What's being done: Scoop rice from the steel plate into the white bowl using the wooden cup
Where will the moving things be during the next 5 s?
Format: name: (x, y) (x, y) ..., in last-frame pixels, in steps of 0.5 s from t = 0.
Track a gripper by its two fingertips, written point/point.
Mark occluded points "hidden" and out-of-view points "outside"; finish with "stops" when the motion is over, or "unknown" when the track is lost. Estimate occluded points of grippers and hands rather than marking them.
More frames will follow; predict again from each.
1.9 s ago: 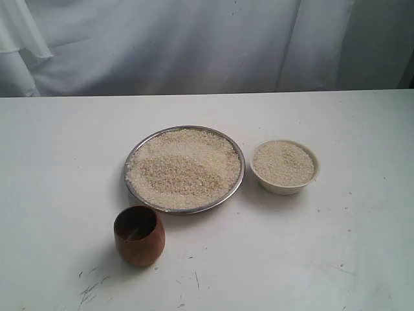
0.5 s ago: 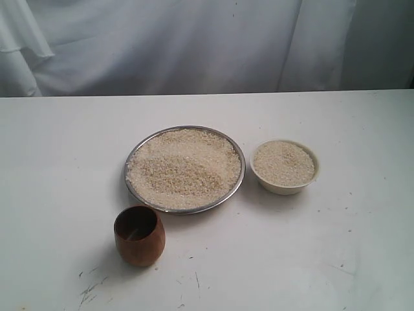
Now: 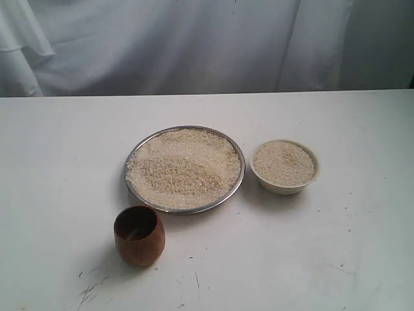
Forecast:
robot's right gripper: outside (342, 64)/(342, 64) (257, 156)/(257, 156) (238, 178)/(238, 178) (218, 186)/(251, 163) (217, 177)/(253, 150) (215, 171)/(252, 138) (203, 181)/(235, 146) (186, 162)/(217, 126) (168, 182)/(188, 137) (163, 208)/(174, 158)

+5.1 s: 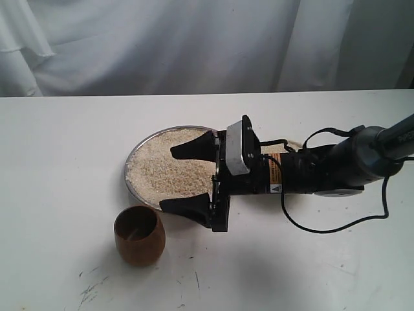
robot's right gripper: (162, 206)/(172, 156) (164, 219)/(174, 172) (145, 244)/(155, 195) (140, 253)/(150, 201) (135, 265)/(144, 210) (130, 273)/(137, 217) (127, 269)/(135, 214) (124, 265)/(133, 211) stops

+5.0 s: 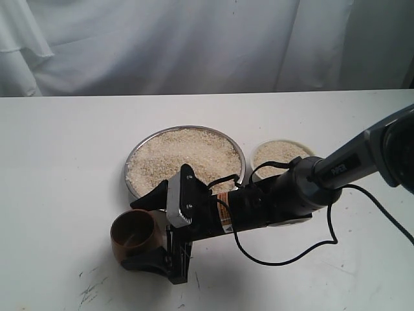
brown wooden cup: (136, 240) (136, 239) (137, 237) (137, 237) (137, 237) (137, 237) (136, 237) (136, 236) (134, 222) (132, 208) (131, 196)
robot's right gripper: (123, 265)/(132, 211) (122, 262)/(132, 208) (125, 265)/(130, 209) (127, 270)/(131, 214) (129, 274)/(131, 217) (130, 275)/(132, 218) (121, 273)/(128, 218) (112, 261)/(125, 211) (114, 262)/(124, 217) (115, 261)/(125, 216) (107, 224)/(120, 178)

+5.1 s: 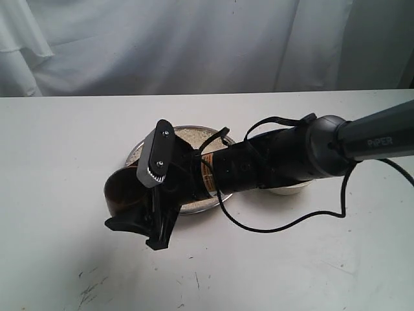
brown wooden cup: (131, 196) (158, 175) (186, 154) (204, 141) (202, 143) (198, 145) (206, 151) stops
robot's right gripper: (108, 224)/(121, 178) (143, 196)/(158, 158) (180, 161)/(198, 129) (194, 147)/(214, 118) (181, 155)/(205, 130) (177, 155)/(201, 129) (175, 151)/(204, 123) (203, 88)/(223, 78) (236, 119)/(236, 119) (247, 150)/(247, 150) (235, 151)/(235, 151)

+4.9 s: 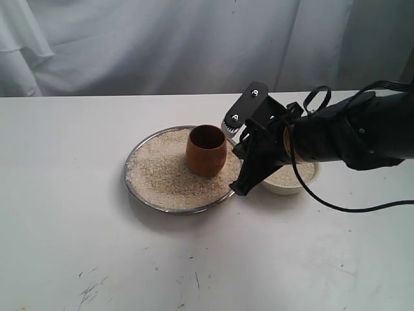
brown wooden cup: (206, 151) (206, 151) (205, 150) (205, 150) (204, 150) (197, 154) (191, 158) (184, 167) (186, 166) (190, 163) (188, 164)
robot's right gripper: (237, 152)/(237, 152) (226, 147)/(226, 147) (221, 138)/(221, 138) (234, 127)/(234, 127) (235, 134)/(235, 134) (221, 134)/(221, 134) (206, 139)/(206, 139) (192, 141)/(192, 141) (193, 137)/(193, 137) (209, 149)/(209, 149) (205, 149)/(205, 149)

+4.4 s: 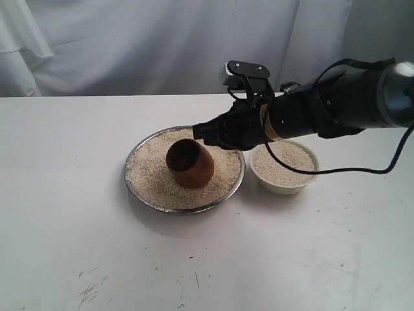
brown wooden cup: (190, 163) (189, 164) (187, 164) (186, 164) (183, 167) (179, 170) stops
robot's right gripper: (205, 138)/(205, 138) (206, 149)/(206, 149) (199, 156)/(199, 156) (193, 148)/(193, 148) (182, 147)/(182, 147) (184, 106)/(184, 106) (204, 119)/(204, 119) (231, 111)/(231, 111) (225, 107)/(225, 107) (233, 84)/(233, 84) (253, 107)/(253, 107)

